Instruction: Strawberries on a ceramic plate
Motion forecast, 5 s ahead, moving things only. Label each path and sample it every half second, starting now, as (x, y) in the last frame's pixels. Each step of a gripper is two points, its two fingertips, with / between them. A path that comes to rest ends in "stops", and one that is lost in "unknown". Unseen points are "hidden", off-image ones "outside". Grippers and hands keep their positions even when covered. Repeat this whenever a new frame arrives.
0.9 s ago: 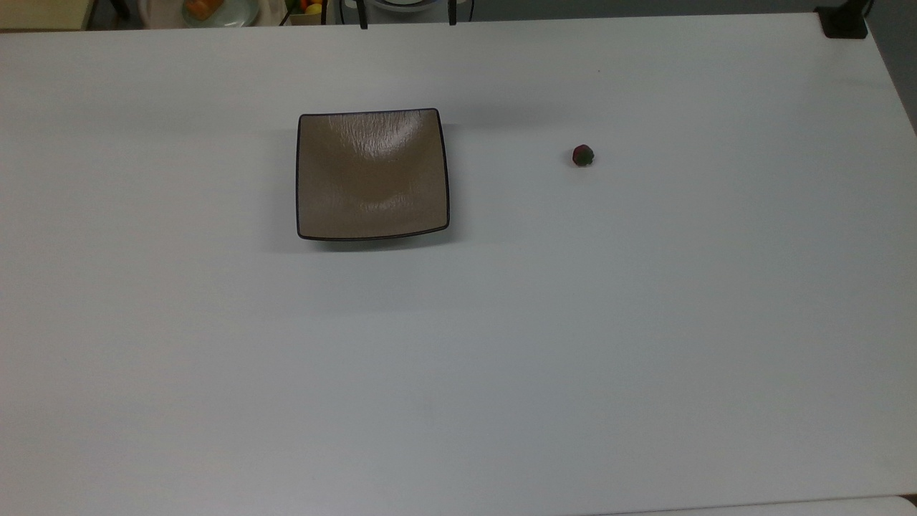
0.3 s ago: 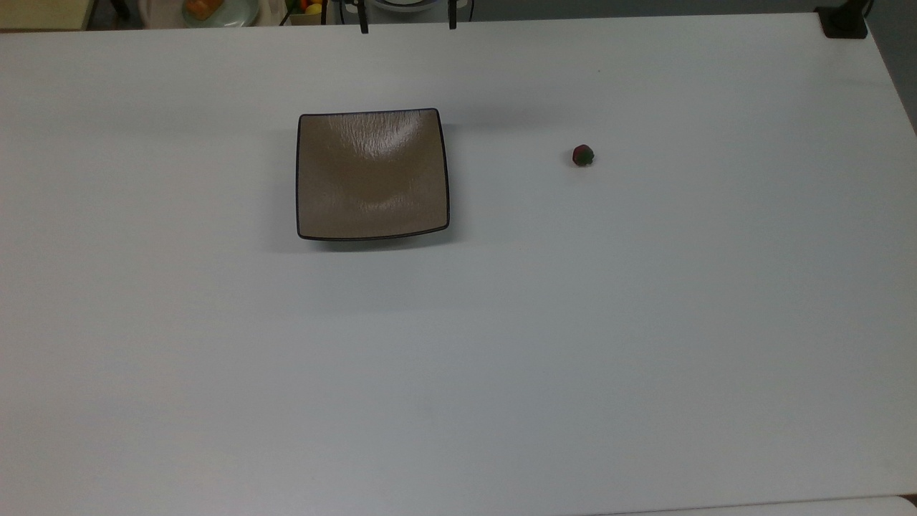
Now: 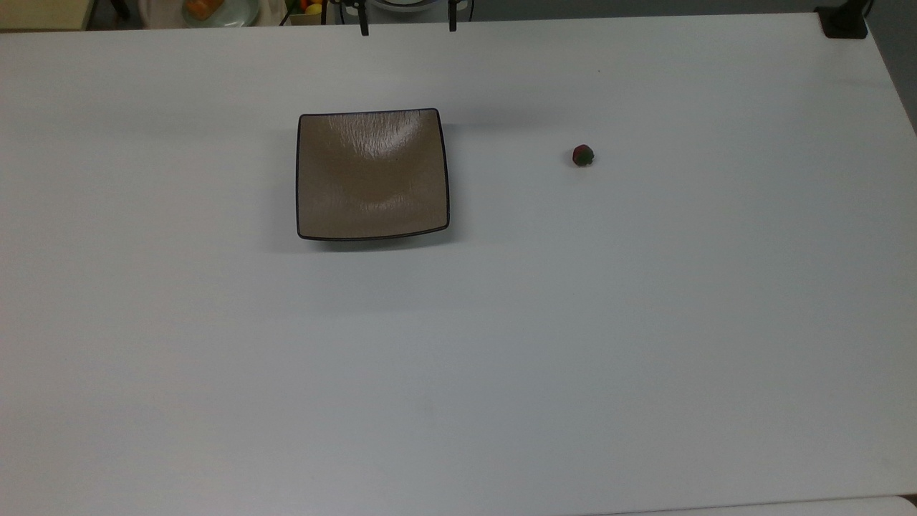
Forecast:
small red strawberry: (583, 155) (583, 155) (583, 155) (583, 155) (583, 155) (583, 155) (583, 155) (583, 155) (583, 155) (587, 154) (576, 122)
gripper: (369, 32)/(447, 29) (379, 40)/(457, 36) (400, 48)/(476, 41) (468, 66)/(538, 52) (523, 98)/(584, 79) (544, 131)/(601, 113) (563, 147)/(617, 135) (561, 160)/(611, 150) (572, 162)/(600, 156) (580, 163)/(598, 159) (567, 135)/(588, 132)

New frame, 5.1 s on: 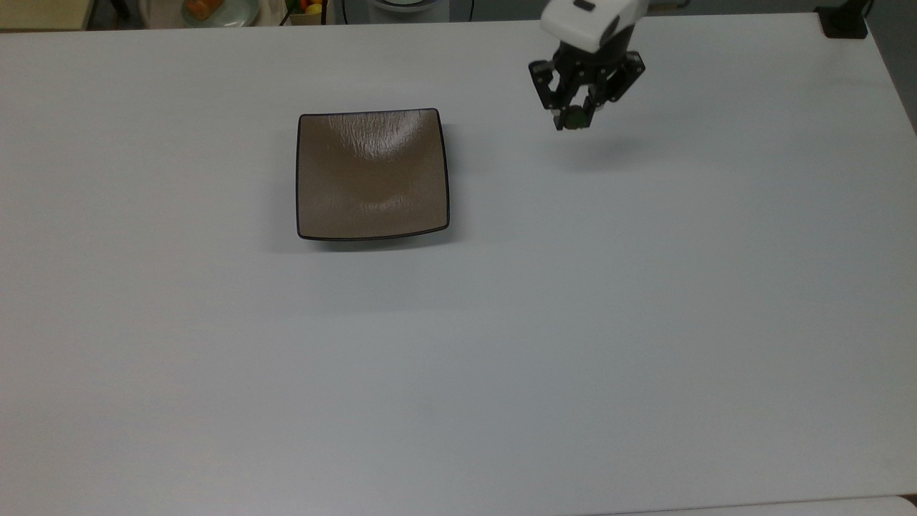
small red strawberry: (573, 116) (509, 67) (421, 65) (373, 91) (372, 134) (374, 169) (383, 173) (382, 167) (381, 178) stops
gripper: (560, 126)/(583, 124) (498, 78)/(523, 74) (398, 71)/(424, 67) (359, 99)/(385, 96) (361, 146)/(385, 142) (365, 178)/(387, 175) (375, 187)/(397, 183) (366, 188)/(406, 182) (353, 161)/(420, 159) (338, 62)/(414, 60) (335, 12)/(414, 10)

